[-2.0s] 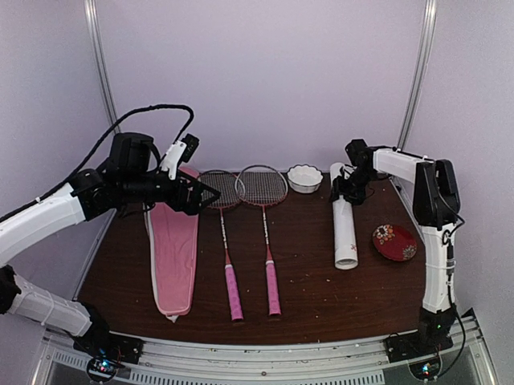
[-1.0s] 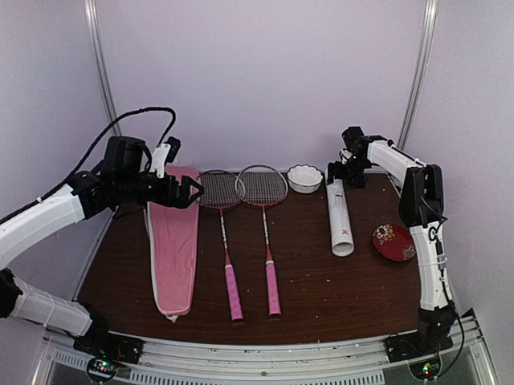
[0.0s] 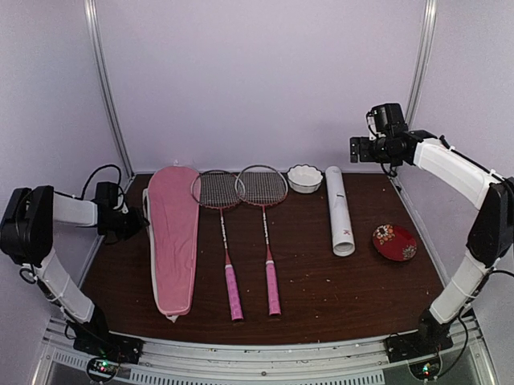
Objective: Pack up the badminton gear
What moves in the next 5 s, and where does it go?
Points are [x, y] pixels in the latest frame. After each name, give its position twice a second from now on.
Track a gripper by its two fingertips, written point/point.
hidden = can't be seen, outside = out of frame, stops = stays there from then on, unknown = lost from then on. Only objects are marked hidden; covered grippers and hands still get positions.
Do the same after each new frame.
pink racket bag: [173, 237] [173, 237] [154, 231] [151, 218] [215, 221] [249, 236] [274, 246] [279, 247] [278, 249] [290, 255] [294, 258]
robot's left gripper: [140, 230]/[149, 223] [152, 217]/[153, 216] [133, 191]/[134, 191] [146, 159]/[147, 159] [226, 175]/[226, 175] [270, 184]/[270, 184] [281, 192]/[282, 191] [287, 191]/[288, 190] [289, 191]/[291, 188] [291, 198]/[294, 194] [297, 194]/[300, 190]
robot's right gripper: [352, 151]/[381, 152] [359, 156]/[387, 160] [351, 153]/[378, 158] [336, 159]/[359, 162] [333, 185]/[349, 184] [321, 213]/[334, 211] [304, 218]/[318, 214] [290, 222]/[303, 216] [291, 220]/[305, 215] [294, 211]/[308, 213] [295, 221]/[303, 222]

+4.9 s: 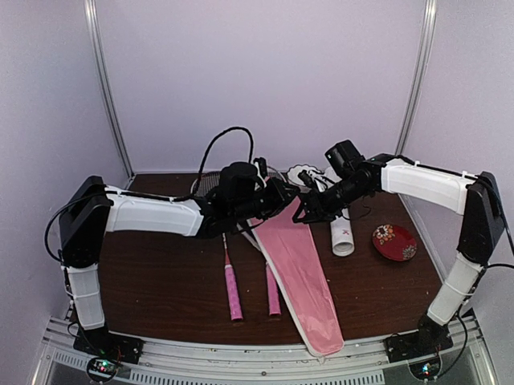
robot's left gripper: [296, 194]/[299, 190] [262, 205]/[270, 198] [223, 212]/[234, 203] [212, 211]/[223, 202] [206, 207]/[217, 197] [204, 207]/[215, 198] [223, 220]/[233, 215] [243, 222]/[255, 215] [252, 220]/[259, 215] [254, 220]/[254, 220] [240, 215]/[249, 210]
robot's right gripper: [293, 220]/[303, 221] [296, 233]/[306, 231] [257, 261]/[270, 252] [258, 259]/[273, 248] [265, 259]/[275, 250] [279, 239]/[279, 239] [288, 226]/[288, 226] [287, 221]/[287, 221] [283, 224]/[283, 224] [288, 233]/[288, 233] [289, 232]/[289, 232]

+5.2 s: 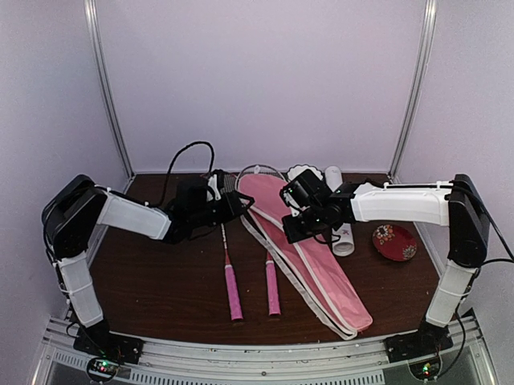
pink racket bag: [299, 252] [299, 252] [299, 252] [298, 253] [297, 253] [292, 245] [294, 243] [298, 241] [302, 240] stops
robot's left gripper: [244, 207]/[253, 201] [262, 219]/[270, 212] [271, 213]/[272, 213] [272, 212]/[272, 212] [271, 213]/[271, 213] [225, 191]/[236, 185] [234, 221]/[241, 219] [256, 228]/[262, 226] [262, 230]/[267, 227] [268, 228]/[272, 225] [266, 227]/[266, 227]
robot's right gripper: [289, 232]/[289, 232] [288, 232]/[288, 232] [286, 231]/[287, 231] [281, 239]/[294, 234] [291, 241]/[292, 240] [293, 224]/[294, 224] [303, 207]/[304, 207] [309, 209]/[310, 209] [317, 206]/[318, 206] stops

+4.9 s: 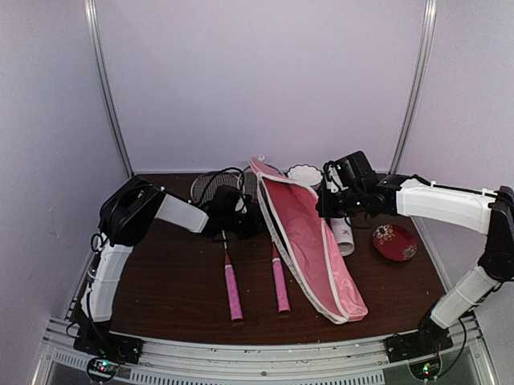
pink racket bag: [304, 240] [302, 240] [299, 242] [294, 244] [287, 242] [285, 242] [284, 242] [284, 242] [284, 242] [281, 242] [279, 241]
pink-handled badminton racket: [271, 233] [250, 229] [224, 234] [219, 243] [218, 244] [221, 244] [224, 243] [223, 242] [220, 240] [199, 225] [194, 252]
robot's left gripper: [269, 227]/[269, 226] [249, 219]/[250, 218] [220, 225]/[221, 225] [202, 236]/[208, 233] [210, 236]/[216, 234] [217, 240]/[223, 238] [220, 241]/[226, 238] [224, 243]/[228, 242] [225, 242]/[226, 242] [198, 223]/[199, 223] [192, 265]/[193, 265]
robot's right gripper: [318, 206]/[318, 206] [316, 207]/[317, 207] [308, 210]/[308, 210] [294, 222]/[295, 222] [282, 222]/[282, 222] [279, 224]/[280, 224] [279, 225]/[280, 225] [279, 224]/[280, 225] [278, 224]/[279, 224] [276, 224]/[277, 224] [275, 222]/[276, 222]

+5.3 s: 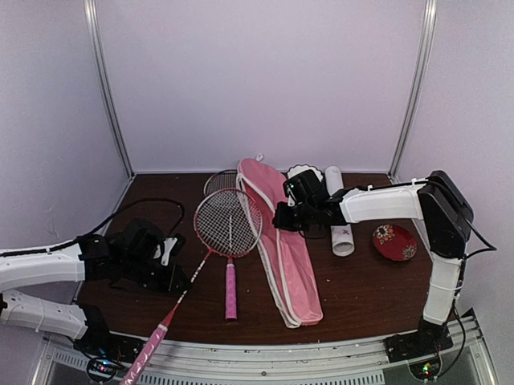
pink-handled badminton racket: [194, 276] [220, 268] [248, 257] [253, 249] [254, 248] [257, 246] [260, 244] stops
robot's left gripper: [190, 286]/[191, 286] [220, 278]/[221, 278] [248, 259]/[249, 259] [252, 242]/[253, 242] [255, 244]/[256, 244] [257, 244]/[258, 244] [260, 240]/[261, 239] [263, 241]/[265, 239] [241, 233]/[254, 231] [233, 290]/[239, 309] [254, 318]/[255, 334]
robot's right gripper: [275, 221]/[275, 221] [270, 223]/[271, 223] [268, 228]/[269, 228] [270, 233]/[271, 233] [297, 226]/[305, 228] [313, 263]/[321, 264] [307, 271]/[307, 271] stops

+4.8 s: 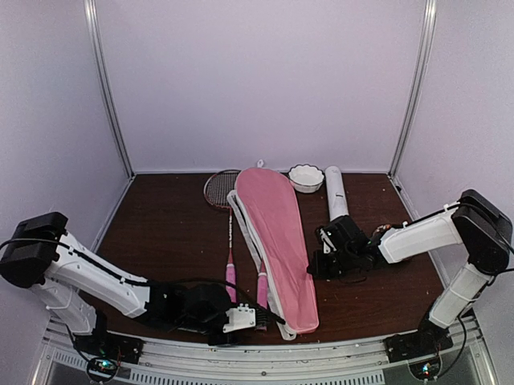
robot's left gripper: [248, 318]/[249, 336] [258, 317]/[259, 327] [263, 309]/[265, 318] [253, 304]/[256, 317] [236, 294]/[241, 308] [235, 294]/[241, 308] [239, 307]/[243, 321] [255, 316]/[256, 325] [259, 315]/[260, 326] [261, 314]/[262, 320] [270, 308]/[271, 313]
robot's right gripper: [308, 271]/[308, 272] [308, 272]/[309, 272] [309, 278]/[320, 277] [290, 293]/[300, 288] [276, 301]/[285, 295] [283, 305]/[291, 300] [285, 301]/[286, 301] [287, 300]/[287, 300] [283, 300]/[284, 300] [279, 300]/[279, 300] [276, 293]/[276, 293]

